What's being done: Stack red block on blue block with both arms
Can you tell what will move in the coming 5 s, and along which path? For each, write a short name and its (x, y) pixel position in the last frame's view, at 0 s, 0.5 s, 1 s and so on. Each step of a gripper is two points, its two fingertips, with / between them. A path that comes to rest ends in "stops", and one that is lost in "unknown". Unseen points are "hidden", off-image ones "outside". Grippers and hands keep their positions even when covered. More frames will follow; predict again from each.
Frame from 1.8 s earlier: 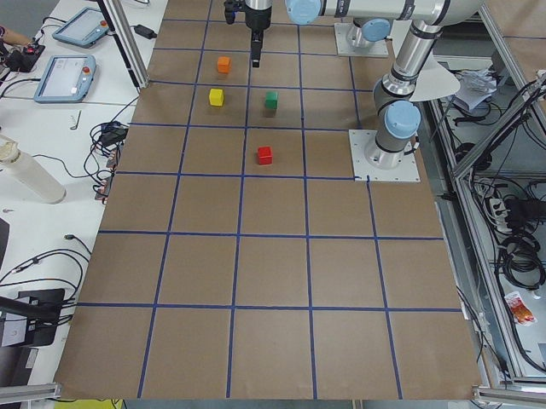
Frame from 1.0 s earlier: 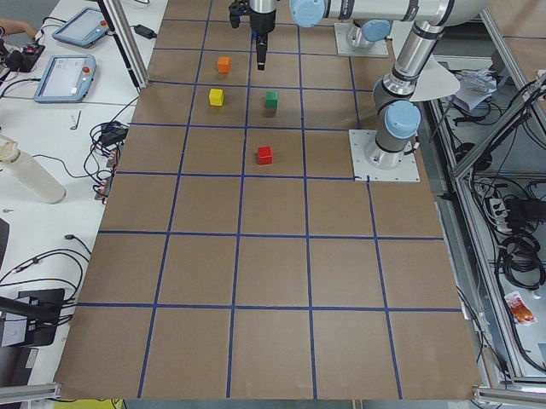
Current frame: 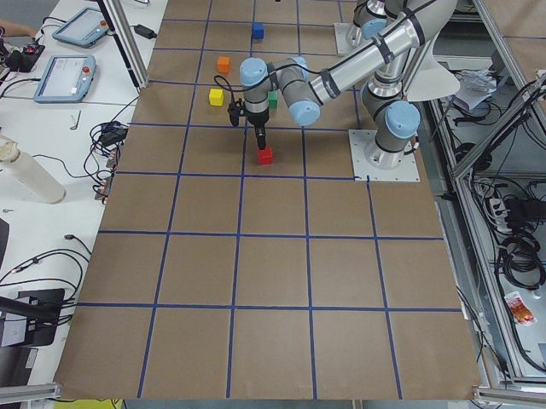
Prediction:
red block: (264, 155) (265, 154) (264, 150) (251, 107) (241, 71) (243, 66) (246, 75) (249, 84) stops
robot's left gripper: (263, 151)/(260, 133) (262, 167)/(260, 151) (260, 160)/(259, 150) (242, 111)/(243, 101) (235, 77)/(237, 68) (237, 73)/(239, 65) (242, 81)/(244, 72) (245, 89)/(246, 81) (234, 83)/(237, 69) (222, 74)/(226, 58) (233, 59)/(238, 42)

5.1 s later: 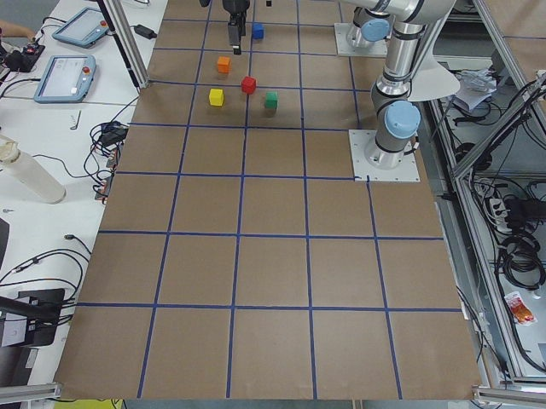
red block: (248, 85) (248, 85) (248, 85) (248, 85) (248, 85) (248, 85) (248, 85) (248, 85) (247, 83) (246, 80) (244, 52)
robot's left gripper: (237, 57)/(241, 39) (258, 60)/(260, 42) (264, 64)/(266, 47) (266, 66)/(267, 49) (266, 66)/(268, 49) (266, 66)/(268, 48) (267, 68)/(268, 51) stops
robot's right gripper: (271, 9)/outside (260, 15)/(263, 5) (252, 28)/(255, 18) (246, 45)/(252, 35) (246, 59)/(253, 50) (247, 70)/(255, 61) (249, 85)/(257, 75) (250, 90)/(257, 80) (247, 90)/(253, 84) (247, 85)/(252, 79) (244, 55)/(248, 49)

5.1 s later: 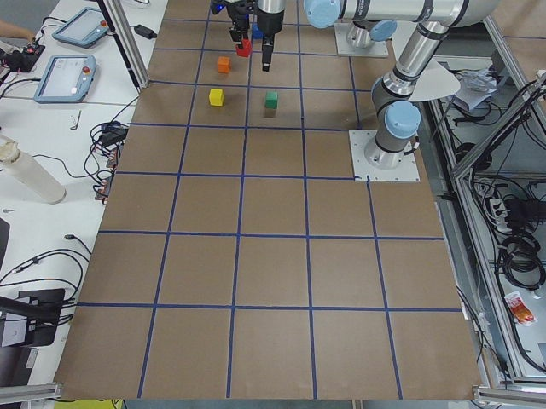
red block: (244, 49) hidden hidden hidden hidden (255, 17) (256, 20) stops
robot's right gripper: (244, 51)/(249, 45) (253, 16)/(255, 10) (258, 6)/(258, 1) (259, 6)/(257, 1) (257, 12)/(255, 8) (257, 18)/(255, 13) (258, 21)/(257, 16) (259, 23)/(258, 19) (259, 24)/(258, 19) (260, 24)/(259, 19) (260, 22)/(258, 14)

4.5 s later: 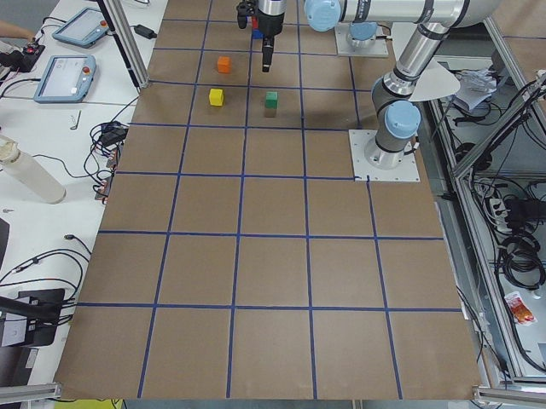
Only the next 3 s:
robot's right gripper: (260, 24)/(259, 19) (260, 22)/(258, 14) (258, 5)/outside (260, 0)/outside outside outside (268, 0)/outside

